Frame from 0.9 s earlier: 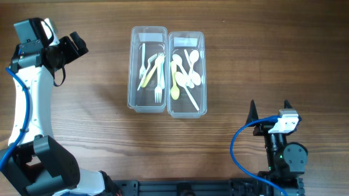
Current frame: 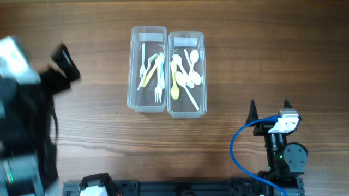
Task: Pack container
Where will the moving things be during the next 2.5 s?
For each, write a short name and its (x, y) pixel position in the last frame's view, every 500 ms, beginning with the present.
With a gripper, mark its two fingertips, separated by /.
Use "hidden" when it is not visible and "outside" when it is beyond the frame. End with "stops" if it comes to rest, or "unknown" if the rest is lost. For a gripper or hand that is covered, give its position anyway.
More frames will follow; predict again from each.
robot's left gripper: (27, 62)/(64, 48) (58, 101)/(91, 94) (82, 103)/(109, 100) (88, 105)/(114, 102) stops

